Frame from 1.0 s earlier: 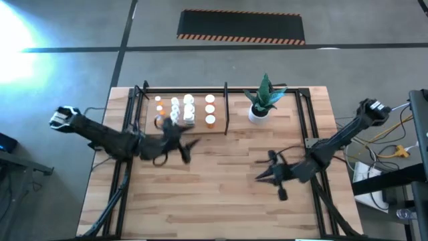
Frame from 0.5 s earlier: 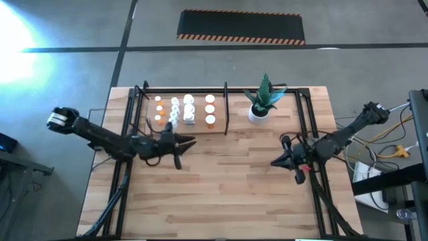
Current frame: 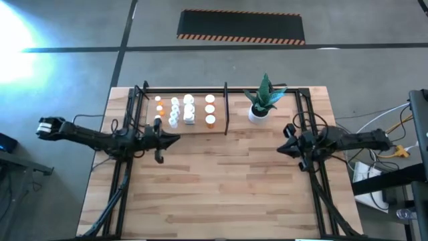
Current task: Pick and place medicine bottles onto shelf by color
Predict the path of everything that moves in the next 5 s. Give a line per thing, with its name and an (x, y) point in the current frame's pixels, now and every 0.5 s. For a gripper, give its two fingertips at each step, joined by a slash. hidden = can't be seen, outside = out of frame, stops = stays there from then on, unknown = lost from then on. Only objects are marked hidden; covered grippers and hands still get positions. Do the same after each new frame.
robot's left gripper: (181, 136)/(181, 136) (173, 141)/(173, 141) (170, 143)/(170, 143) stops
robot's right gripper: (274, 151)/(274, 151) (274, 153)/(274, 153) (272, 146)/(272, 146) (270, 136)/(270, 136) stops

